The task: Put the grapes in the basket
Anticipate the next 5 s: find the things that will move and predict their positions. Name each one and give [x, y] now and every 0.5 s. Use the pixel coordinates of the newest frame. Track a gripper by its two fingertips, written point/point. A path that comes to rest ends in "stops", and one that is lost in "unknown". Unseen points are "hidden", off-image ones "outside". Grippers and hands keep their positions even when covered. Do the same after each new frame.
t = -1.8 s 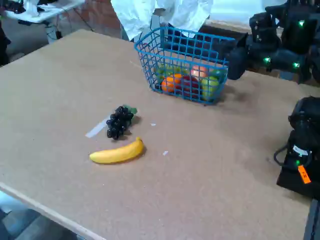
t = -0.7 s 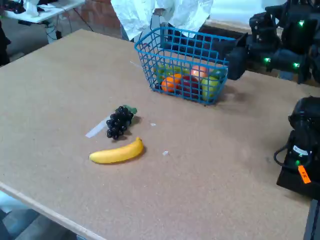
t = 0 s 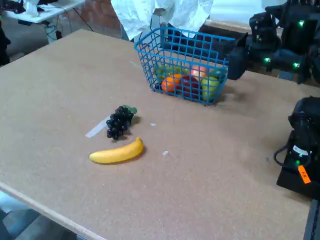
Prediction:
gripper: [212, 45]/[212, 45] [212, 45]/[212, 45] [212, 45]/[212, 45] [211, 37]/[211, 37] [189, 19]/[189, 19] [142, 22]/[142, 22] [125, 74]/[127, 71] [121, 82]/[131, 69] [126, 91]/[131, 74] [132, 113]/[135, 96] [122, 116]/[123, 98]

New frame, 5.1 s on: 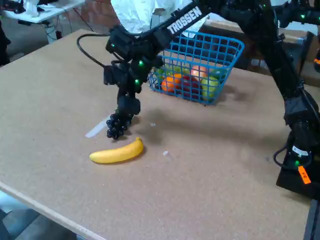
dark grape bunch: [121, 122] [121, 122] [120, 123] [119, 123] [111, 110] [97, 91] [88, 37] hidden hidden [172, 13] [181, 33]
gripper: [119, 115]/[119, 97] [117, 121]/[118, 104] [116, 119]/[119, 107] [116, 115]/[118, 109] [113, 109]/[113, 108] [93, 74]/[94, 73] [90, 6]/[91, 5] outside outside outside [188, 19]/[189, 19]

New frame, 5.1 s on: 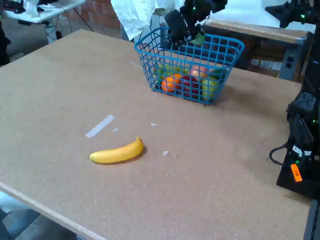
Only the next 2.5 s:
dark grape bunch: [183, 37] [186, 39] [206, 73] stops
gripper: [188, 19]/[190, 18] [192, 20]/[193, 19] [195, 35]/[205, 30] [193, 31]/[204, 25] stops

